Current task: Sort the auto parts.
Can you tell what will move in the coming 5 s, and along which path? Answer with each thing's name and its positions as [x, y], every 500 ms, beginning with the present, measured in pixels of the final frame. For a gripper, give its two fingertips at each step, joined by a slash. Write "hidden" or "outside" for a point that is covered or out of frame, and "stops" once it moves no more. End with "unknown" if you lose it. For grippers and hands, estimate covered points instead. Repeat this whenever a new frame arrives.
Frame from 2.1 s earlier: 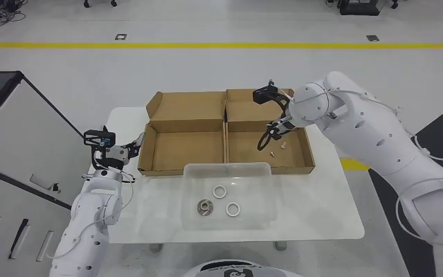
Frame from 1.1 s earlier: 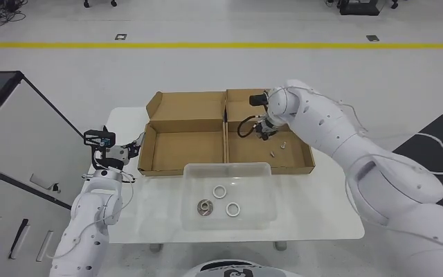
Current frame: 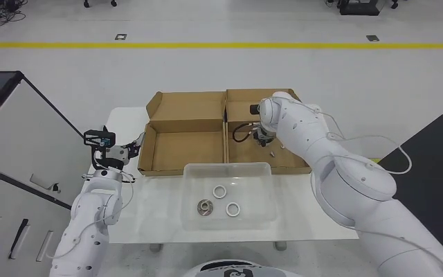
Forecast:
robot's left gripper: [101, 128]/[146, 134] [101, 128]/[146, 134] [101, 128]/[146, 134] [101, 128]/[146, 134] [101, 128]/[146, 134] [101, 128]/[146, 134] [101, 128]/[146, 134] [101, 126]/[147, 133] [145, 119]/[180, 150] [188, 118]/[207, 160] [208, 139]/[218, 183]
robot's right gripper: [261, 143]/[262, 143] [256, 143]/[268, 142] [245, 130]/[271, 128] [239, 115]/[266, 112] [240, 121]/[265, 117] [282, 141]/[290, 139] [294, 140]/[292, 140] stops

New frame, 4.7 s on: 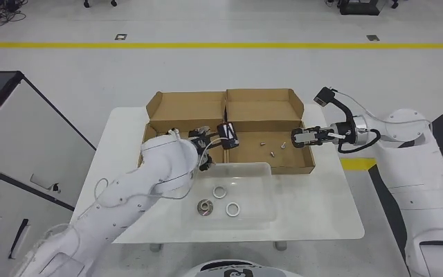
robot's left gripper: [200, 125]/[213, 168] [209, 146]/[217, 190] [218, 161]/[221, 205] [224, 166]/[227, 209] [226, 171]/[228, 213] [229, 173]/[231, 214] [233, 179]/[234, 218] [233, 189]/[232, 214] [234, 193]/[234, 214] [235, 195]/[234, 214] [235, 197]/[234, 215]

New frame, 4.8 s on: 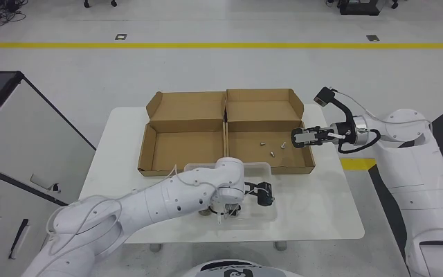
silver metal ring: [234, 209] [236, 209] [237, 208] [240, 201] [233, 186] [222, 170] [210, 156] [207, 157] [210, 169] [188, 174] [135, 176]
robot's left gripper: [235, 196]/[234, 215] [235, 196]/[234, 214] [236, 205]/[236, 206] [242, 195]/[242, 195] [234, 177]/[234, 178] [225, 162]/[225, 162] [207, 144]/[208, 144] [206, 143]/[206, 144] [215, 158]/[215, 158] [200, 158]/[199, 159] [160, 161]/[159, 163]

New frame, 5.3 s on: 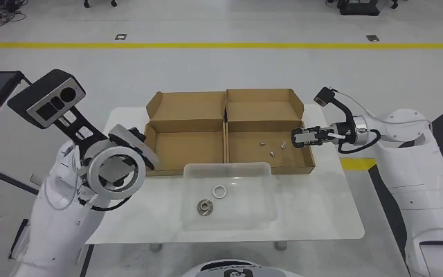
silver metal ring: [116, 172] [80, 145] [136, 128] [80, 121] [123, 119] [136, 120] [98, 104] [98, 98] [159, 89] [184, 99] [196, 109]
robot's left gripper: [138, 154]/[137, 155] [103, 127]/[102, 128] [162, 109]/[161, 110] [99, 103]/[97, 104] [141, 104]/[139, 105] [154, 105]/[153, 106] [120, 90]/[119, 91] [120, 90]/[119, 91] [188, 95]/[187, 95] [197, 104]/[197, 105] [194, 105]/[194, 105]

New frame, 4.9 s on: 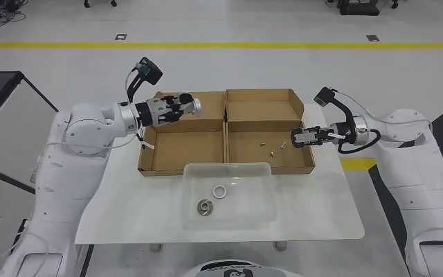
silver metal ring: [197, 107] [195, 117] [197, 122] [199, 126] [198, 135] [198, 142] [199, 144] stops
robot's left gripper: [194, 103]/[195, 103] [190, 110]/[191, 111] [195, 119]/[195, 119] [199, 119]/[199, 119] [196, 132]/[197, 133] [195, 138]/[195, 138] [196, 141]/[196, 141] [189, 123]/[204, 148] [183, 111]/[200, 139] [181, 125]/[199, 158] [188, 143]/[203, 182]

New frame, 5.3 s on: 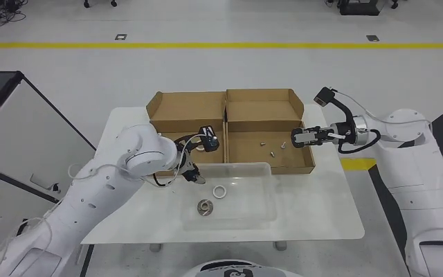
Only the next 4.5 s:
robot's left gripper: [189, 146]/[204, 185] [194, 149]/[208, 189] [217, 166]/[222, 210] [220, 179]/[221, 206] [220, 179]/[220, 199] [221, 179]/[221, 197] stops

